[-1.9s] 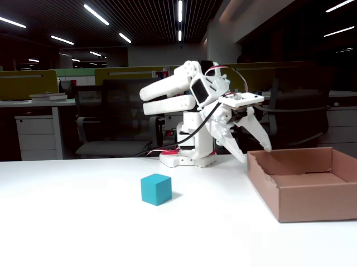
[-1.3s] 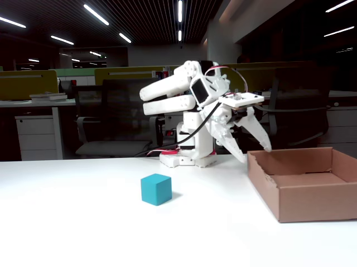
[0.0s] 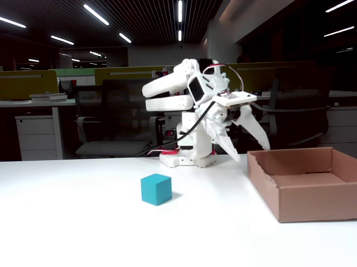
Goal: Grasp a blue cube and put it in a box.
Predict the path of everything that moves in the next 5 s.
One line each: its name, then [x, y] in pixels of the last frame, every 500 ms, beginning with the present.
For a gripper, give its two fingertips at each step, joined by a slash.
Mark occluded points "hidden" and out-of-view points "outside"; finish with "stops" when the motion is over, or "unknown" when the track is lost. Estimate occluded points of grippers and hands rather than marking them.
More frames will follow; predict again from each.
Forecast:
white robot gripper: [239, 161]/[268, 149] [219, 129]/[259, 119] [188, 132]/[231, 125] [160, 141]/[200, 140] [152, 161]/[192, 164] [144, 170]/[180, 175] [143, 179]/[175, 185] [142, 184]/[170, 192] [141, 185]/[166, 192] [142, 182]/[164, 189] [147, 167]/[170, 170]

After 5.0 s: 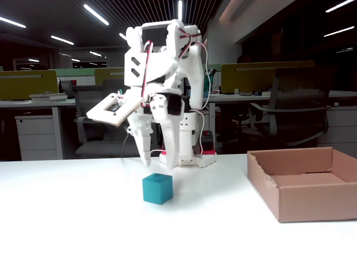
blue cube: [158, 189] [158, 189] [159, 189] [159, 188] [160, 180] [174, 151] [223, 125] [277, 123] [304, 149] [310, 174] [311, 180]
white robot gripper: [147, 166]/[170, 169] [145, 167]/[172, 174] [148, 182]/[175, 190] [148, 185]/[172, 193] [148, 177]/[172, 184] [162, 150]/[189, 154] [209, 127]/[239, 127] [262, 126]/[293, 123] [290, 152]/[320, 147] [296, 176]/[325, 170] [296, 182]/[325, 176]

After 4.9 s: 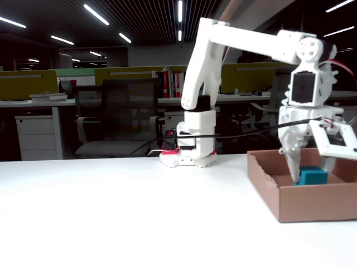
white robot gripper: [297, 181]/[326, 176] [293, 184]/[324, 178] [293, 177]/[338, 171] [292, 164]/[343, 155] [285, 140]/[337, 127] [268, 123]/[310, 109] [261, 128]/[294, 114] [262, 144]/[291, 130] [262, 156]/[286, 143] [254, 158]/[277, 147] [250, 160]/[273, 149]

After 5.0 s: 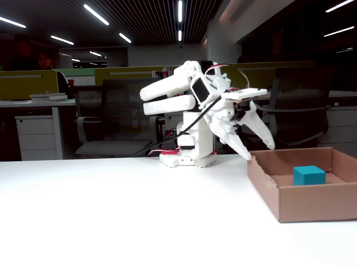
white robot gripper: [250, 160]/[273, 149] [243, 162]/[268, 152] [240, 164]/[265, 154] stops

